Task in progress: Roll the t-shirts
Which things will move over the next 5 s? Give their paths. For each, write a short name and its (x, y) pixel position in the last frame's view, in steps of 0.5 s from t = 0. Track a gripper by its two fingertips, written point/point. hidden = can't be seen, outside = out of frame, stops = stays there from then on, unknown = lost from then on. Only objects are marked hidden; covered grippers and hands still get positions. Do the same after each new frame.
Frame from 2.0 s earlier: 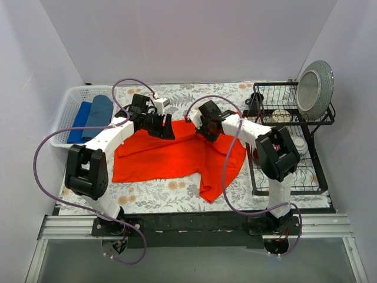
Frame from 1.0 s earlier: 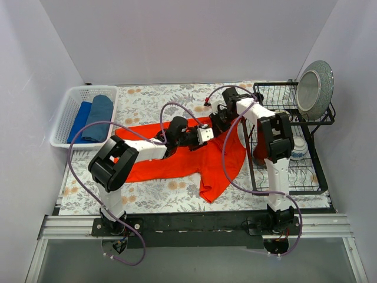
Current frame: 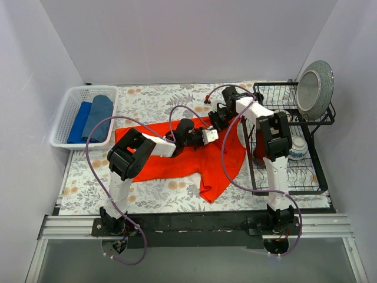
robot's left gripper: (209, 138)/(210, 141) (208, 138)/(208, 139) (205, 142)/(205, 144) (199, 147)/(199, 149) (180, 137)/(182, 142) (151, 167)/(154, 170) (146, 174)/(149, 177) stops
robot's right gripper: (211, 136)/(211, 136) (210, 134)/(213, 132) (214, 129)/(217, 128) (224, 129)/(226, 127) (228, 134)/(231, 130) (229, 151)/(229, 146) (223, 156)/(223, 151) (224, 155)/(224, 150) (223, 156)/(222, 153) stops

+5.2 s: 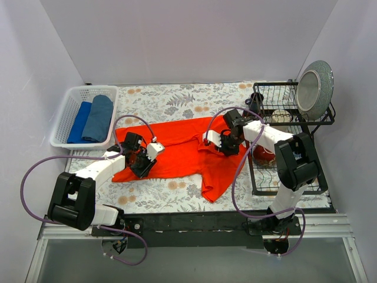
robot's left gripper: (144, 172)/(147, 175) (144, 171)/(146, 175) (142, 170)/(145, 175) (160, 144)/(165, 150) (191, 168)/(195, 174) (201, 183)/(208, 186) (205, 189)/(210, 191) (204, 189)/(205, 189) (204, 187)/(209, 190) (209, 186)/(212, 186) (202, 184)/(203, 184)
robot's right gripper: (226, 155)/(226, 155) (229, 158)/(229, 158) (228, 156)/(228, 149) (225, 153)/(227, 148) (227, 142)/(230, 137) (230, 137)/(232, 135) stops

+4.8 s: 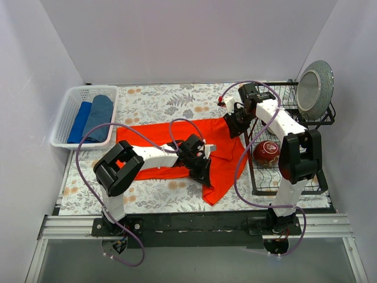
robot's left gripper: (209, 186)/(210, 186) (192, 188)/(193, 188) (178, 183)/(183, 187) (154, 160)/(161, 166) (140, 158)/(149, 165) (136, 157)/(146, 163) (132, 157)/(141, 164) (105, 169)/(112, 178) (115, 172)/(116, 182) (109, 173)/(109, 182) (110, 180)/(110, 182)
robot's right gripper: (231, 137)/(234, 135) (231, 138)/(233, 135) (228, 147)/(231, 141) (212, 205)/(208, 199) (206, 209)/(202, 203) (208, 211)/(204, 205) (208, 210)/(208, 210) (214, 202)/(214, 202) (217, 201)/(217, 201) stops

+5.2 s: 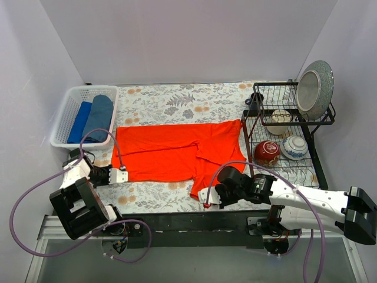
red t-shirt: (182, 156) (179, 154) (177, 152) (175, 149) (176, 147) stops
robot's left gripper: (110, 180)/(109, 182) (102, 182)/(102, 183) (102, 174)/(102, 175) (102, 161)/(102, 163) (109, 150)/(109, 152) (107, 148)/(108, 149) (107, 144)/(110, 147) (120, 143)/(123, 148) (123, 163)/(126, 166) (120, 163)/(123, 166) (116, 179)/(119, 182)
robot's right gripper: (218, 197)/(218, 197) (218, 173)/(218, 173) (222, 151)/(222, 151) (223, 130)/(223, 130) (224, 121)/(224, 121) (224, 118)/(224, 118) (219, 114)/(222, 108) (223, 135)/(226, 128) (230, 153)/(232, 147) (235, 158)/(236, 154) (236, 155)/(236, 151)

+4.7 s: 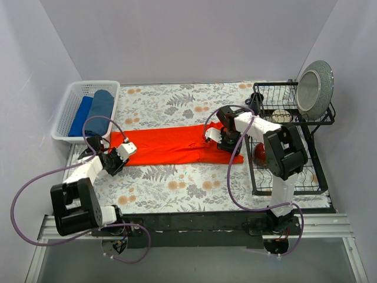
robot's left gripper: (119, 167)/(121, 170) (117, 175)/(120, 178) (116, 162)/(119, 164) (111, 174)/(114, 177) (113, 155)/(119, 166) (134, 145)/(139, 151) (129, 154)/(135, 161) (128, 157)/(135, 165) (186, 137)/(191, 146) (202, 140)/(207, 146) (206, 140)/(207, 142)
robot's right gripper: (236, 155)/(236, 151) (234, 152)/(235, 147) (233, 150)/(234, 146) (232, 150)/(233, 146) (229, 145)/(230, 140) (219, 144)/(221, 138) (206, 140)/(207, 135) (197, 111)/(200, 103) (223, 120)/(229, 114) (233, 105)/(240, 99) (235, 107)/(242, 100)

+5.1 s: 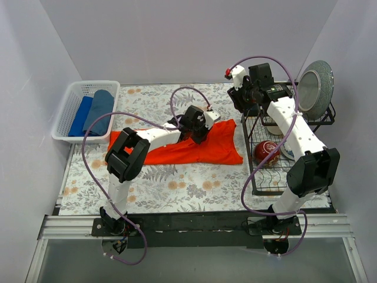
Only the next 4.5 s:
red t-shirt: (177, 145) (177, 145) (177, 145) (177, 145) (177, 145) (175, 147) (172, 149) (176, 151) (180, 152) (184, 154)
robot's left gripper: (205, 138)/(206, 139) (188, 129)/(195, 134) (148, 119)/(154, 124) (119, 162)/(121, 168) (118, 161)/(119, 167) (118, 176)/(118, 177) (124, 186)/(124, 188) (166, 187)/(164, 194) (169, 181)/(169, 186) (184, 191)/(184, 195)
robot's right gripper: (235, 107)/(242, 101) (233, 109)/(240, 104) (231, 114)/(238, 107) (228, 115)/(234, 109) (227, 119)/(233, 113) (220, 135)/(221, 131) (209, 139)/(210, 136) (189, 111)/(190, 108) (207, 94)/(209, 90) (197, 110)/(198, 107)

